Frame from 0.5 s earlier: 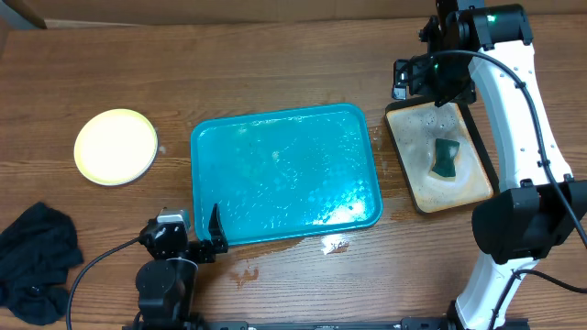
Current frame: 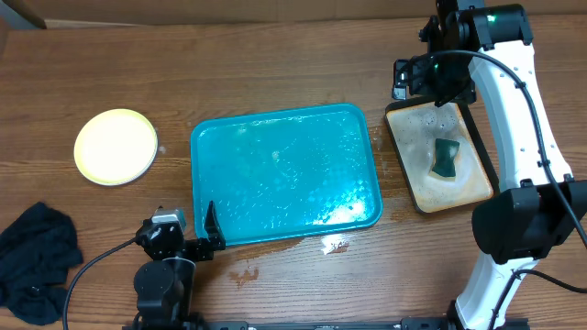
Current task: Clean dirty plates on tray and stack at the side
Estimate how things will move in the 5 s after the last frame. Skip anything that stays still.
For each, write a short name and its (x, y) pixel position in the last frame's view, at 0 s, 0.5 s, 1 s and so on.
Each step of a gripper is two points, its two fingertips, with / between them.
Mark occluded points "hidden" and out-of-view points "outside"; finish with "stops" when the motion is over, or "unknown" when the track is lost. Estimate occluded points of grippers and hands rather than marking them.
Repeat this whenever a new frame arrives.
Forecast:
robot's right gripper: (394, 96)/(440, 99) (394, 96)/(440, 99) (394, 96)/(440, 99) (394, 96)/(440, 99) (404, 28)/(456, 29) outside (517, 71)/outside (503, 149)/(571, 153) (479, 171)/(539, 174) (458, 172)/(513, 173) (438, 178)/(489, 177)

